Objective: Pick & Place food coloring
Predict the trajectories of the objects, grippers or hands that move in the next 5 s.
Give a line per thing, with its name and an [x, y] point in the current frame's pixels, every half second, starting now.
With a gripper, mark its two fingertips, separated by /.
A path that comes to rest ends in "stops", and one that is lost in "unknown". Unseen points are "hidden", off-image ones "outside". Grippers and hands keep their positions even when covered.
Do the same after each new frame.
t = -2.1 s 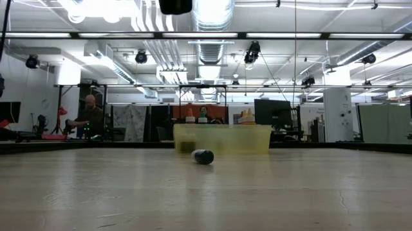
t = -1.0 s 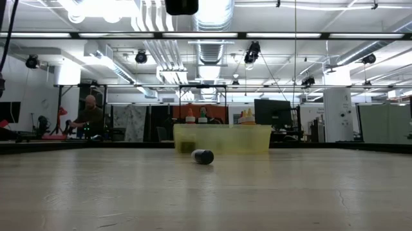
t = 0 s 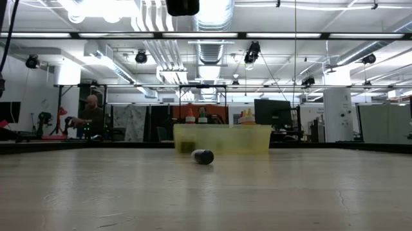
small dark-capped food coloring bottle: hidden hidden hidden hidden hidden hidden hidden [203, 19] [208, 43] [213, 72] [216, 89]
robot's right gripper: outside outside outside outside outside outside outside [207, 4]/[206, 7] [207, 41]/[207, 44] [212, 68]/[212, 70] [213, 85]/[214, 86]

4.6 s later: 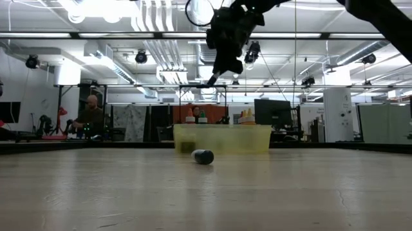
small dark-capped food coloring bottle: [214, 78] [217, 92] [220, 105] [223, 118] [224, 118] [224, 119] [223, 121] [223, 133] [222, 140] [221, 142] [220, 144]
robot's right gripper: [213, 72]/[214, 74] [214, 87]/[215, 89] [218, 105]/[219, 106] [224, 118]/[225, 118] [226, 118]/[227, 118] [226, 118]/[226, 118] [224, 119]/[224, 119] [223, 129]/[223, 129] [223, 136]/[224, 136] stops

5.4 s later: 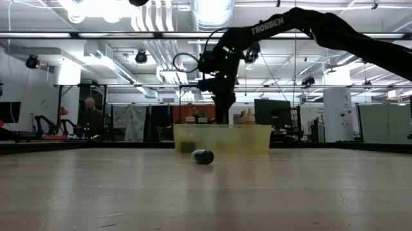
robot's left gripper: outside outside outside outside outside outside outside outside [188, 1]/outside [194, 42]/[199, 27] [192, 49]/[207, 38]
robot's right gripper: [218, 123]/[219, 123] [211, 88]/[212, 91] [206, 47]/[207, 51] [217, 2]/[217, 9] outside outside outside outside outside outside/[270, 2] outside/[290, 6]

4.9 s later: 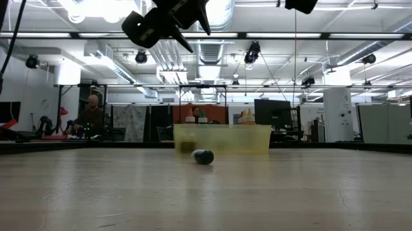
dark food coloring bottle with white label: [203, 157] [203, 157] [203, 157] [203, 157] [203, 157] [203, 157] [203, 157] [207, 153] [222, 135] hidden hidden
robot's left gripper: [192, 47]/[207, 35] [205, 61]/[223, 52] [186, 85]/[206, 83] [185, 116]/[206, 116] [198, 143]/[219, 141] [194, 152]/[214, 150] [193, 158]/[214, 156] [199, 157]/[206, 157] [224, 126]/[232, 124] [250, 34]/[255, 29] outside
robot's right gripper: [288, 1]/[286, 9] outside/[302, 2] outside/[305, 1] outside/[305, 1] outside/[305, 1] outside/[305, 1] outside outside outside outside outside

